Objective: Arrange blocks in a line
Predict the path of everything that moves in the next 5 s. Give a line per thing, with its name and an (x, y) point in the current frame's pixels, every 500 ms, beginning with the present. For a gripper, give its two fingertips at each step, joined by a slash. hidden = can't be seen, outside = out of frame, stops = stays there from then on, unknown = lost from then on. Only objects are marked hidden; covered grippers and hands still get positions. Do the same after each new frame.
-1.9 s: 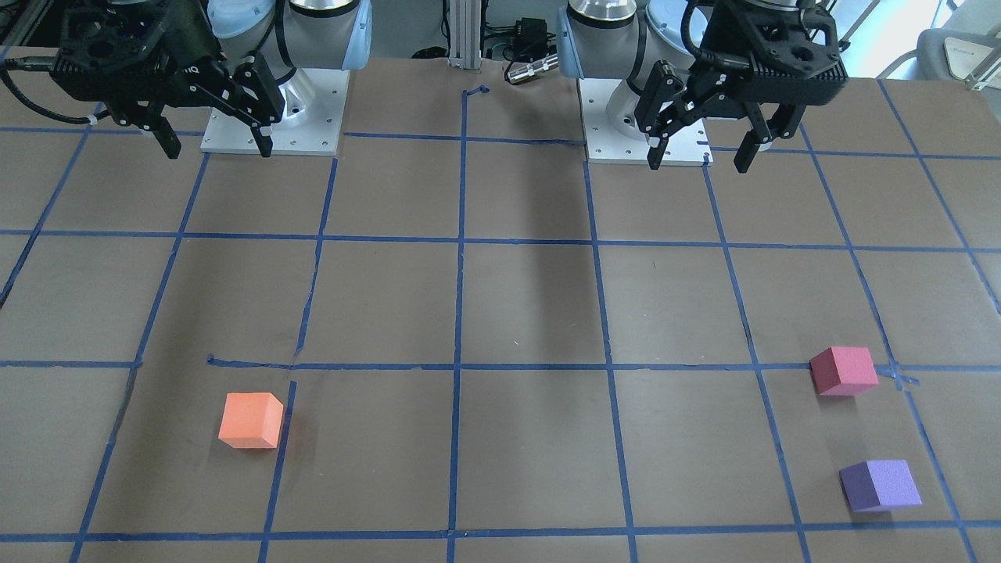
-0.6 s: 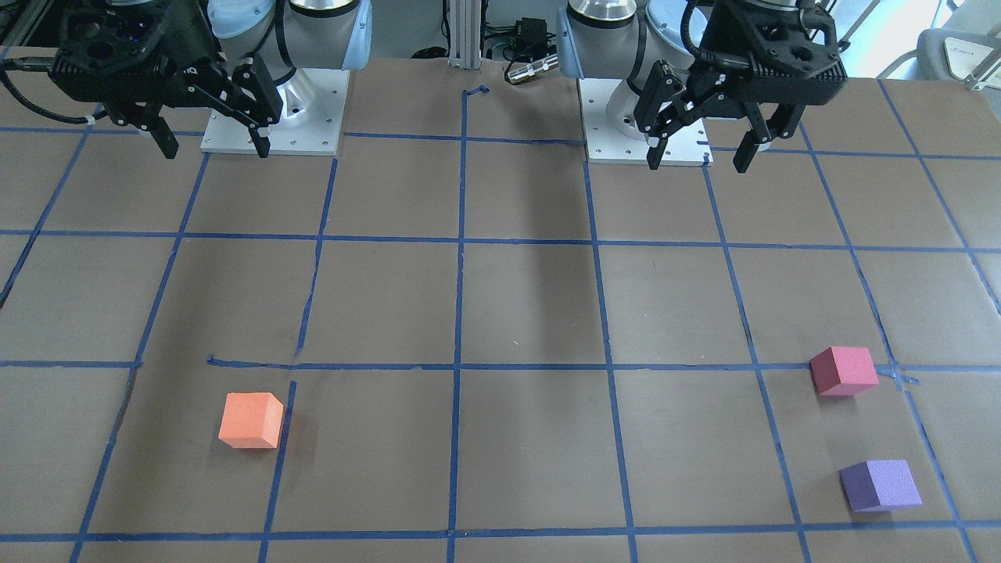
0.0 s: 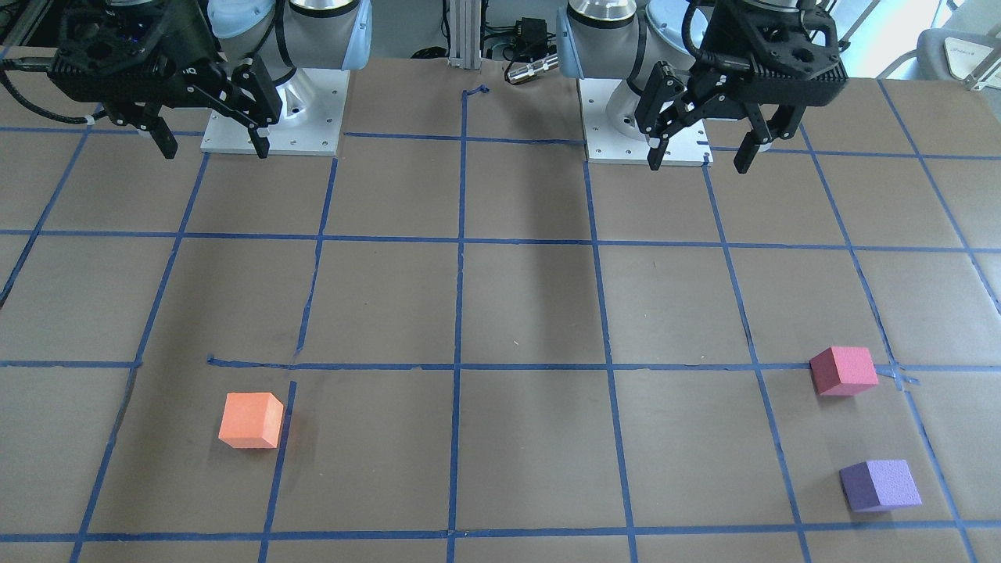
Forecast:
orange block: (250, 421) (250, 421) (250, 421) (250, 421) (250, 421) (250, 421) (250, 421) (250, 421) (250, 421) (264, 420) (284, 420)
robot's right gripper: (262, 154)/(177, 155) (262, 156)/(177, 156) (261, 165)/(178, 164) (254, 198)/(174, 195) (243, 281)/(162, 278) (255, 377)/(180, 379) (262, 419)/(195, 420) (267, 425)/(203, 424) (271, 425)/(208, 424) (274, 426)/(216, 426) (274, 430)/(236, 430)

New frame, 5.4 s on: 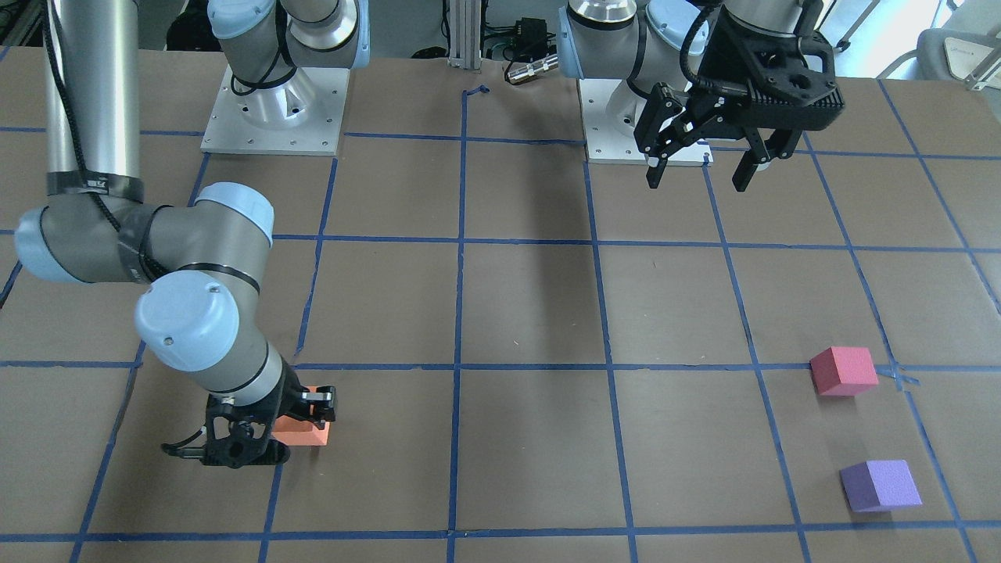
orange block: (300, 419) (377, 418) (436, 418) (457, 418) (479, 419) stops
robot's left gripper: (732, 187)/(654, 184) (729, 188)/(652, 185) (735, 180)/(657, 177) (743, 175)/(663, 171) (752, 171)/(672, 169) (753, 173)/(674, 171) (765, 166)/(685, 166) (745, 228)/(668, 229) (647, 350)/(575, 349) (562, 415)/(494, 412) (524, 431)/(461, 430)
robot's right gripper: (316, 423)/(278, 424) (413, 421)/(373, 424) (470, 422)/(432, 424) (495, 420)/(459, 420) (503, 420)/(457, 419) (503, 404)/(440, 403) (418, 343)/(343, 347) (314, 251)/(233, 255) (306, 227)/(225, 232) (295, 225)/(214, 230) (286, 211)/(204, 215)

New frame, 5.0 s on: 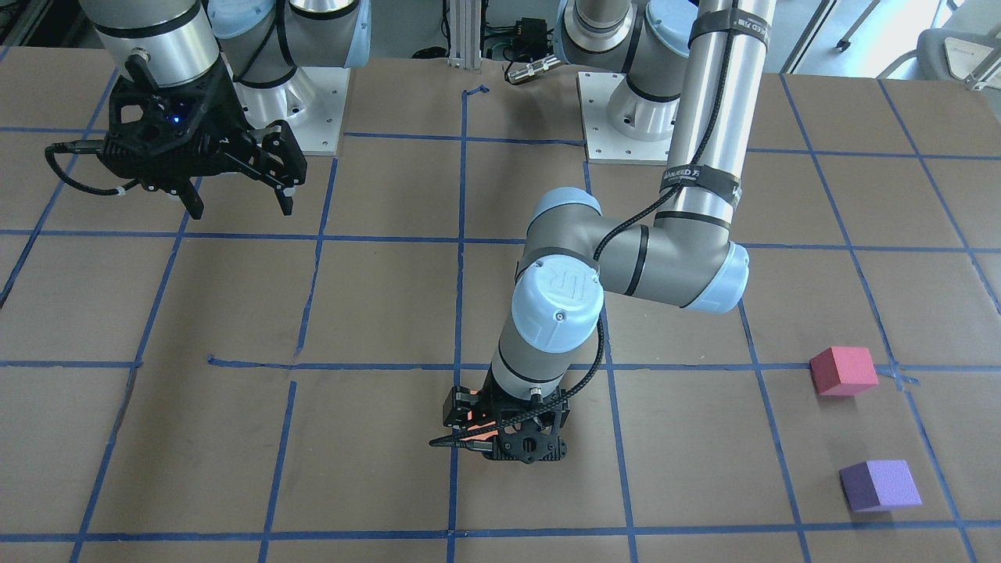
orange block: (482, 419) (482, 419) (535, 430) (595, 443) (699, 444) (868, 427) (869, 422) (870, 417) (871, 411) (865, 412) (862, 412)
robot's left gripper: (525, 431)/(461, 430) (502, 429)/(441, 427) (490, 434)/(453, 433) (576, 457)/(539, 457) (776, 458)/(742, 463) (882, 442)/(851, 444) (887, 438)/(855, 438) (896, 429)/(866, 430) (883, 427)/(855, 429) (871, 425)/(843, 427) (872, 429)/(845, 430)

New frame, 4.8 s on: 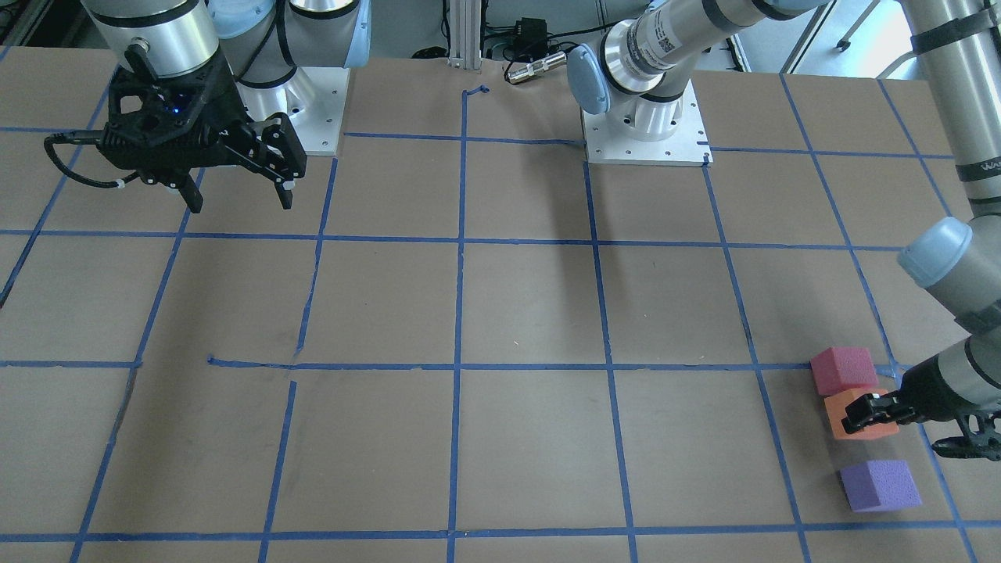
robot's left gripper: (871, 427)/(843, 429) (873, 428)/(846, 429) (875, 422)/(848, 424) (874, 422)/(846, 424) (870, 424)/(843, 425) (867, 424)/(840, 425) (872, 420)/(831, 421) (885, 417)/(828, 415) (875, 333)/(800, 318) (807, 195)/(723, 178) (762, 183)/(678, 176)
robot's right gripper: (286, 205)/(203, 208) (286, 205)/(203, 208) (286, 205)/(203, 208) (286, 205)/(203, 208) (286, 205)/(203, 208) (286, 205)/(203, 208) (285, 205)/(203, 208) (281, 196)/(198, 198) (280, 186)/(198, 187) stops

